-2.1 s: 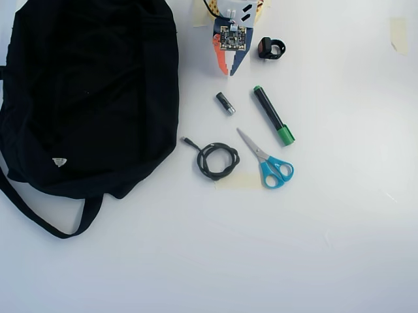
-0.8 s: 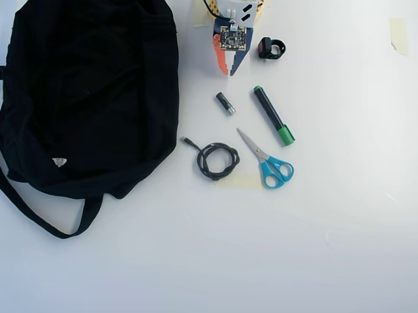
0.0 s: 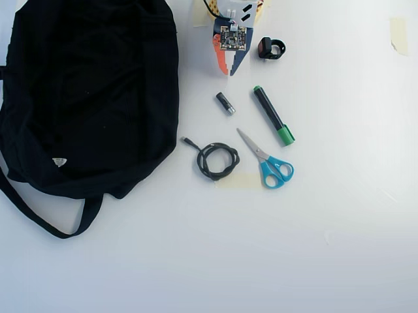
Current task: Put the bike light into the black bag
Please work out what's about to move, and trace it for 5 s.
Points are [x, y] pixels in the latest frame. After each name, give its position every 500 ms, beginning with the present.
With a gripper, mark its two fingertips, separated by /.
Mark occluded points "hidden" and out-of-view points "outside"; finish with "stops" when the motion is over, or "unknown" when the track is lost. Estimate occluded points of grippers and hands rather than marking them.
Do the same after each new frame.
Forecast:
orange and blue gripper: [227, 74]/[231, 75] [229, 81]/[234, 82] [248, 107]/[253, 108] [244, 120]/[250, 121] [240, 133]/[246, 134] [236, 147]/[242, 147] [243, 112]/[248, 112] [254, 86]/[260, 86] [269, 71]/[275, 70] [271, 49]/[277, 48] [286, 39]/[292, 39]

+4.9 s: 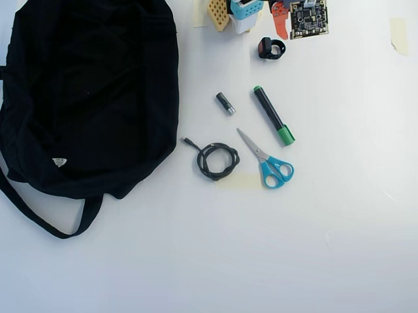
orange and blue gripper: [285, 39]/[291, 38] [289, 40]/[297, 39] [276, 36]/[295, 38] [264, 35]/[292, 39] [251, 40]/[283, 47] [248, 45]/[279, 50] [246, 44]/[277, 49] [244, 43]/[275, 48] [242, 44]/[274, 48] [242, 46]/[273, 50] [262, 50]/[275, 50]

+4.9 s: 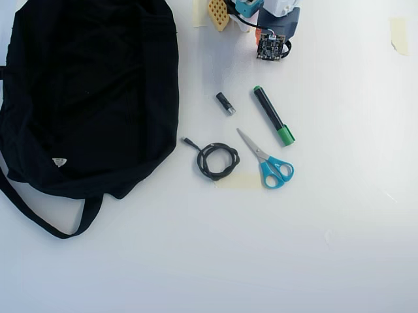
black and red bike light: [278, 49] [281, 50] [315, 52] [308, 64] [222, 86] [148, 102] [123, 89] [98, 76] [87, 68] stops
orange and blue gripper: [261, 50]/[274, 50] [265, 50]/[279, 50] [297, 60]/[315, 54] [286, 74]/[307, 66] [202, 91]/[223, 88] [129, 101]/[150, 104] [106, 83]/[122, 94] [82, 64]/[95, 84] [98, 59]/[119, 91] [208, 93]/[213, 96] [229, 77]/[234, 79]

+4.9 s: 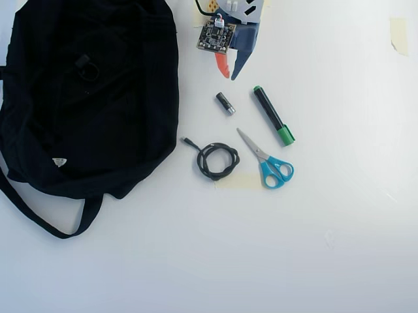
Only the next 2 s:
orange and blue gripper: [228, 78]/[233, 80] [235, 74]/[239, 76] stops

